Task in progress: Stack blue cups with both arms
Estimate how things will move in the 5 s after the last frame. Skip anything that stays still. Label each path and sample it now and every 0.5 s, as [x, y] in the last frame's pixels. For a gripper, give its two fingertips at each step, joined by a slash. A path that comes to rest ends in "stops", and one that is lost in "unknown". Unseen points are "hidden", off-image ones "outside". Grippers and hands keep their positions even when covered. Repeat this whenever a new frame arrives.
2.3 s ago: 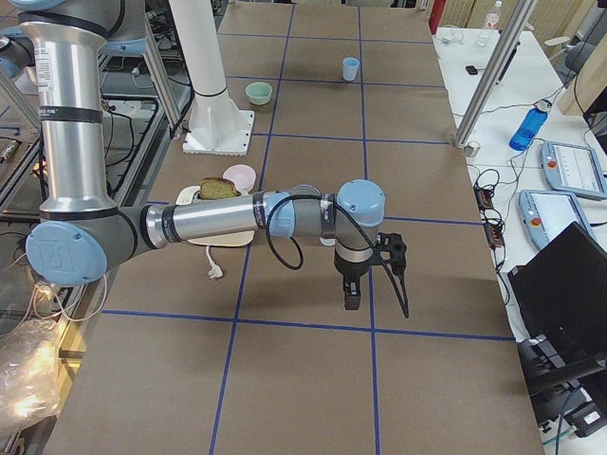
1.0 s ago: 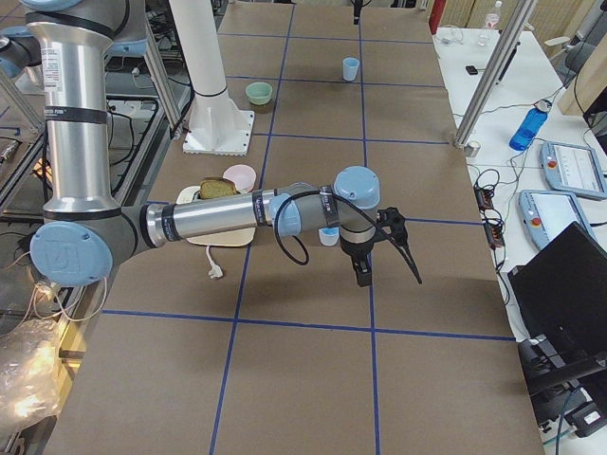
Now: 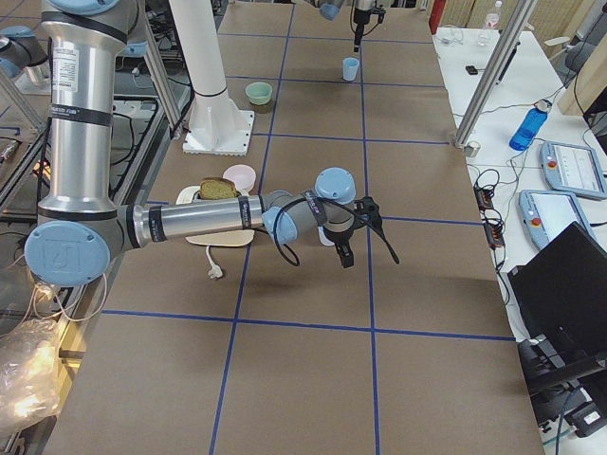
light blue cup: [350, 69] [350, 69] [350, 69] [350, 69] [351, 70] [352, 72] [346, 83] [336, 101] [331, 112] [328, 119] [327, 125]
robot's left gripper: [358, 45]/[355, 53] [356, 53]/[354, 60] [355, 56]/[353, 62] [352, 61]/[350, 67] [350, 65]/[350, 66] [351, 65]/[351, 65] [346, 79]/[346, 80] [337, 95]/[337, 96] [328, 109]/[328, 109] [326, 116]/[326, 117] [325, 120]/[325, 120]
robot's right gripper: [334, 236]/[344, 263] [324, 230]/[333, 256] [324, 224]/[333, 246] [325, 218]/[333, 240] [326, 215]/[334, 237] [327, 218]/[335, 236] [330, 223]/[337, 239] [329, 229]/[336, 244] [330, 233]/[334, 242] [332, 237]/[332, 239] [337, 233]/[337, 234]

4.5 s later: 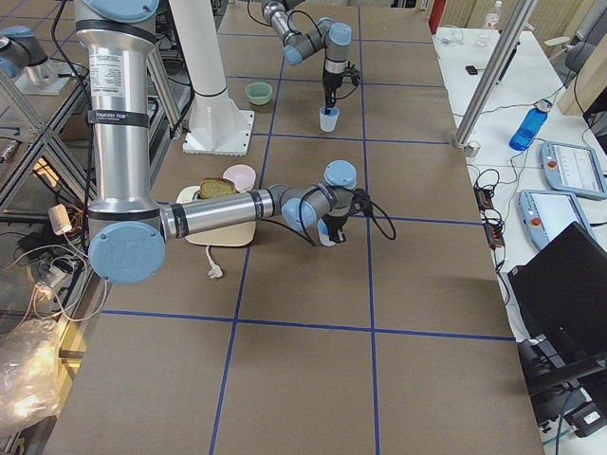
light blue cup: [328, 232] [332, 227] [339, 204] [345, 177] [351, 151] [336, 127] [331, 118] [327, 110] stops
robot's left gripper: [326, 117]/[326, 117] [325, 120]/[325, 121] [326, 122]/[326, 124] [328, 112]/[330, 122] [338, 94]/[339, 103] [350, 79]/[349, 87] [355, 68]/[352, 76] stops
robot's right gripper: [332, 237]/[332, 239] [337, 233]/[337, 234] [347, 216]/[347, 216] [356, 183]/[356, 183] [355, 150]/[355, 151] [340, 128]/[340, 128] [333, 113]/[333, 113] stops

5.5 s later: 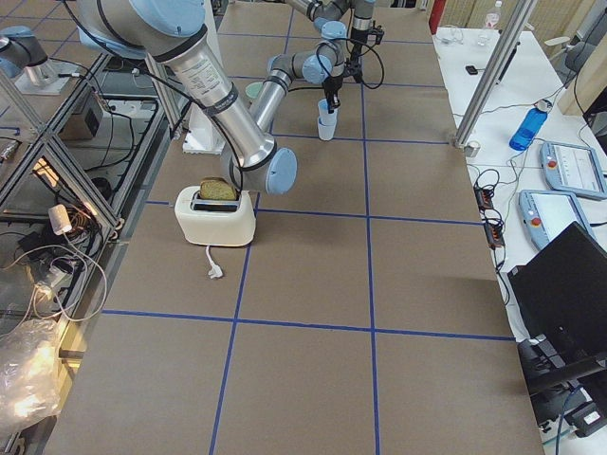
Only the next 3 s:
light blue cup: [327, 112] [327, 118] [326, 124] stops
robot's left gripper: [355, 65]/[351, 73] [357, 62]/[354, 70] [366, 48]/[362, 56] [377, 23]/[371, 31] [379, 3]/[372, 10] outside outside
robot's right gripper: [331, 112]/[331, 113] [332, 103]/[337, 117] [360, 124]/[365, 141] [391, 164]/[395, 183] [395, 221]/[400, 246] [370, 269]/[369, 300] [359, 273]/[358, 305]

